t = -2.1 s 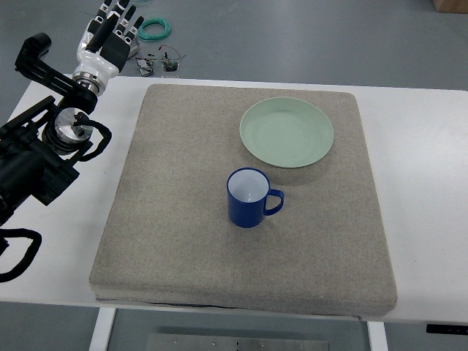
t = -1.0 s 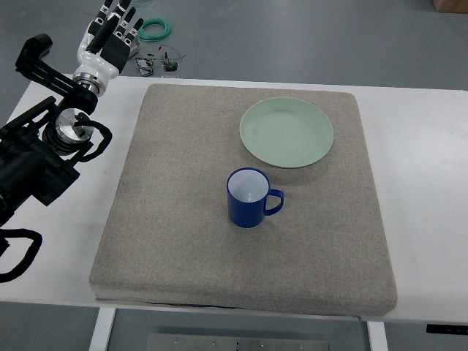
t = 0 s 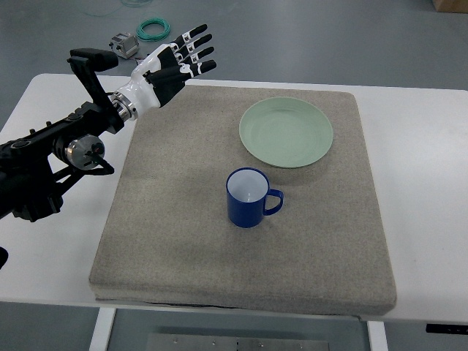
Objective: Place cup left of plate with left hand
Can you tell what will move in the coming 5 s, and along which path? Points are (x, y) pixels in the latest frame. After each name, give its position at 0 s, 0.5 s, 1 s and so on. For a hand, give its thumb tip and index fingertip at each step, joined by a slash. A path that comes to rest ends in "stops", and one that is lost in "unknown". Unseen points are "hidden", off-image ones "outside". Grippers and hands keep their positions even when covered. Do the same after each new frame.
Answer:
black and white robot hand: (190, 75)/(205, 26) (191, 119)/(208, 72) (192, 164)/(210, 117) (198, 193)/(217, 146) (211, 200)/(232, 152) (222, 207)/(243, 158) (230, 212)/(253, 163) (241, 216)/(264, 167) (248, 218)/(271, 169) (251, 220)/(272, 173) (254, 207)/(260, 165)

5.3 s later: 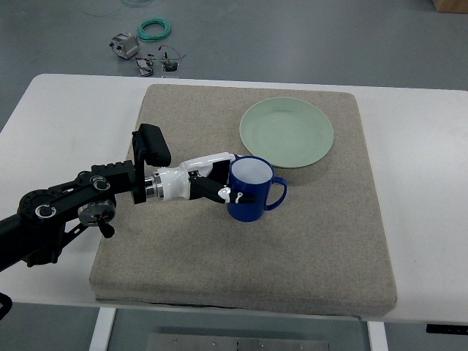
blue mug with white interior: (254, 189) (218, 129) (199, 118) (184, 117) (168, 117) (169, 117) (170, 123) (171, 129) stops
black and white robot hand: (255, 199)/(253, 161) (225, 137)/(210, 104) (208, 123)/(189, 93) (194, 122)/(174, 92) (180, 121)/(159, 92) (181, 122)/(159, 92) (181, 126)/(166, 89) (177, 122)/(166, 79) (165, 97)/(151, 51) (153, 71)/(136, 21) outside

